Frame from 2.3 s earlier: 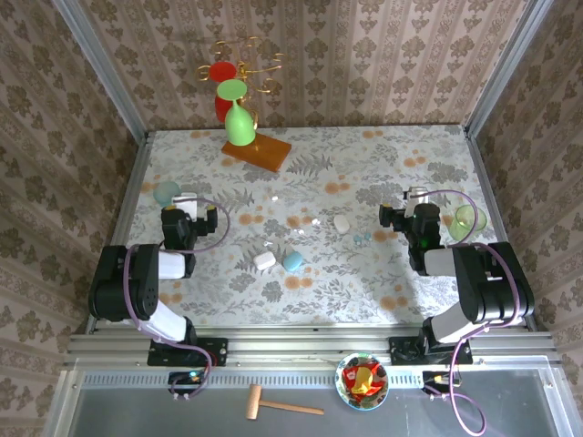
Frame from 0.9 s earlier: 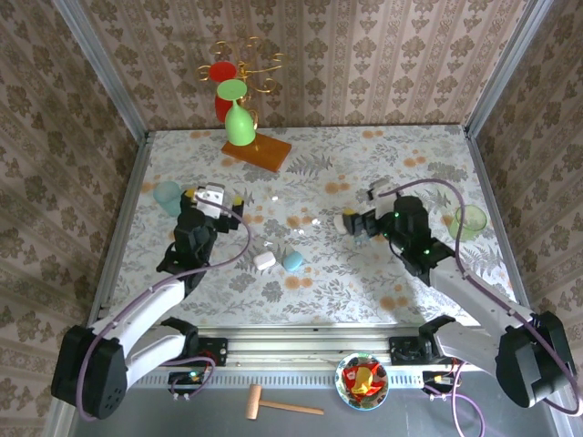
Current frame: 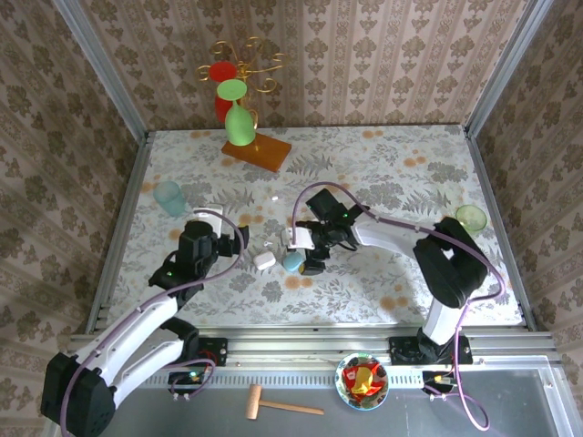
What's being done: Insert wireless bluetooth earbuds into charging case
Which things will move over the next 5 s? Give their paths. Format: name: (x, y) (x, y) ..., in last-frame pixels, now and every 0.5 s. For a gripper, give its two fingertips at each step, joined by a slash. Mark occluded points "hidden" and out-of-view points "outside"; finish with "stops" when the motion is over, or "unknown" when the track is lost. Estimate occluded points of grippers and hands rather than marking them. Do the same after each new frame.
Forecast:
blue earbud charging case: (292, 261) (292, 261) (292, 261) (290, 261) (291, 259) (299, 245) (307, 233) (308, 238) (309, 242) stops
robot's left gripper: (207, 221)/(241, 224) (205, 223)/(238, 225) (204, 223)/(238, 225) (205, 224)/(239, 226) (207, 224)/(240, 226) (250, 220)/(275, 240) (296, 234)/(305, 260) (306, 238)/(310, 256) stops
robot's right gripper: (295, 265)/(293, 238) (290, 267)/(287, 247) (291, 268)/(289, 251) (291, 264)/(289, 252) (293, 261)/(292, 250) (303, 237)/(305, 227) (307, 236)/(309, 225) (309, 246)/(310, 235) (310, 247)/(311, 236) (310, 248)/(312, 232) (313, 244)/(316, 227)

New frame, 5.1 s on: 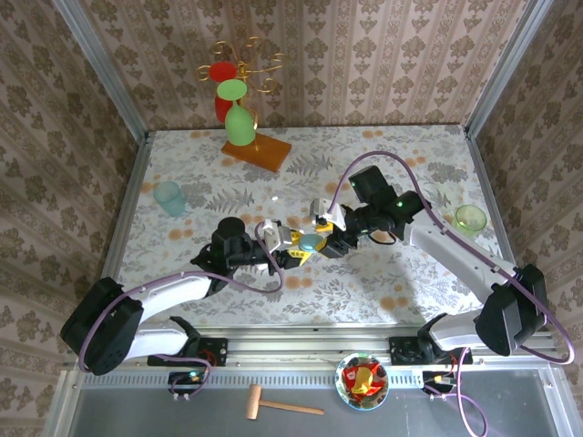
blue earbud charging case: (311, 242) (311, 243) (311, 242) (311, 240) (310, 237) (310, 233) (310, 233) (311, 232) (311, 231) stops
robot's left gripper: (308, 242)/(310, 251) (308, 243)/(310, 253) (309, 243)/(311, 253) (310, 244)/(312, 253) (310, 232)/(315, 257) stops
robot's right gripper: (313, 244)/(316, 227) (313, 235)/(317, 218) (314, 231)/(317, 219) (314, 229)/(314, 227) (314, 222)/(314, 221) (314, 220)/(314, 218) (313, 220)/(314, 219) (314, 217)/(315, 216) (314, 218)/(315, 216) (314, 218)/(315, 216) (313, 227)/(323, 202)

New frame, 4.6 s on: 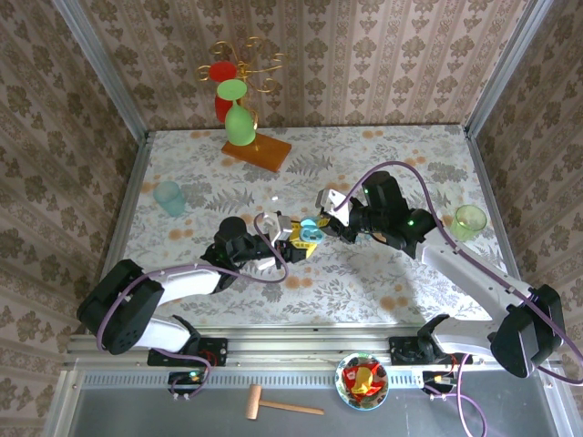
robot's right gripper: (314, 219)/(316, 215) (316, 227)/(327, 201) (349, 202)/(370, 196) (352, 217)/(366, 217) (345, 229)/(358, 230) (343, 239)/(355, 240) (344, 239)/(354, 241) (346, 239)/(351, 240) (344, 240)/(350, 242) (341, 243)/(347, 245) (340, 244)/(345, 246)

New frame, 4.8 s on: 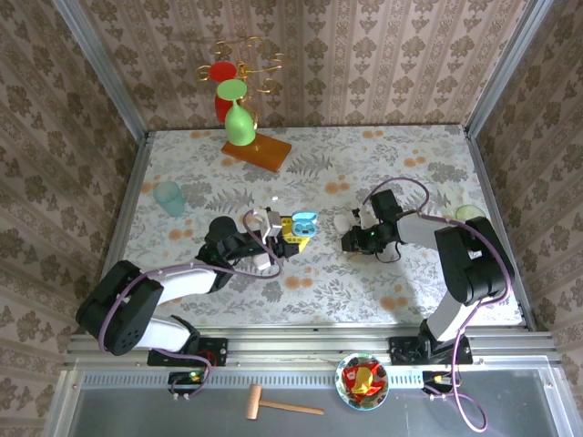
robot's right gripper: (340, 244)/(345, 246) (341, 244)/(347, 246) (341, 243)/(345, 244) (341, 234)/(345, 235) (352, 228)/(355, 229) (349, 224)/(352, 225) (307, 213)/(310, 213) (293, 215)/(295, 215) (290, 214)/(299, 214) (324, 213)/(337, 212) (376, 218)/(388, 222)

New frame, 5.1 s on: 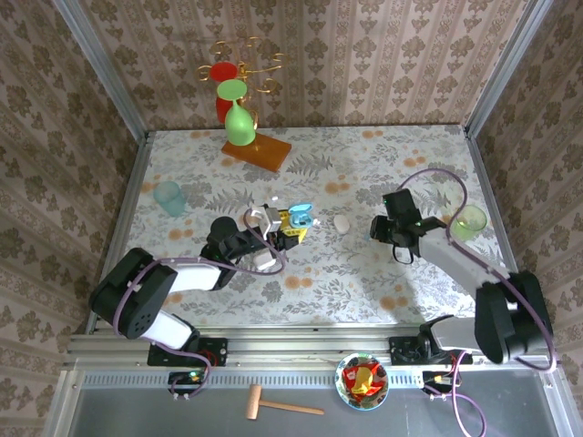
blue earbud: (370, 237) hidden hidden hidden hidden hidden (305, 222) stops
robot's right gripper: (375, 224)/(387, 227) (363, 226)/(373, 226) (361, 232)/(369, 231) (364, 232)/(368, 232) (359, 224)/(364, 223) (321, 217)/(325, 216) (302, 218)/(305, 217) (302, 217)/(305, 216) (302, 216)/(304, 215) (300, 216)/(307, 214) (302, 206)/(316, 203)

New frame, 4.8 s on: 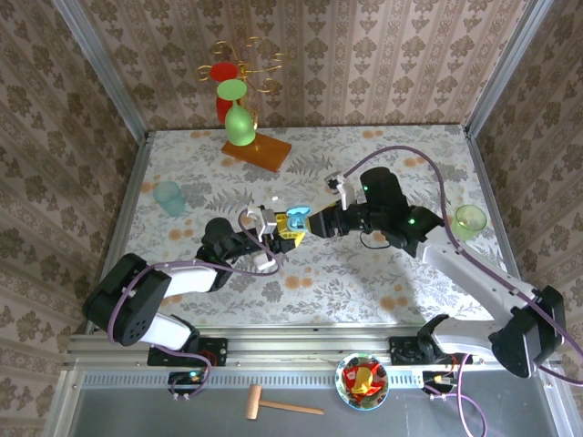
blue earbud charging case: (298, 218) (297, 220) (296, 221) (295, 219) (298, 215) (312, 204) (332, 188) hidden hidden (335, 194) (335, 194)
robot's left gripper: (300, 220)/(304, 231) (299, 220)/(303, 230) (298, 219)/(302, 229) (296, 216)/(301, 226) (295, 212)/(300, 224) (284, 211)/(301, 239) (270, 219)/(290, 246) (257, 222)/(281, 242) (211, 237)/(237, 229) (208, 246)/(230, 232) (206, 247)/(228, 233)
robot's right gripper: (304, 217)/(315, 212) (298, 194)/(314, 194) (303, 208)/(320, 209) (298, 207)/(302, 218) (296, 209)/(297, 213) (319, 191)/(320, 195) (334, 179)/(337, 183) (341, 178)/(354, 189) (295, 236)/(308, 219) (270, 267)/(266, 245) (267, 271)/(263, 250)

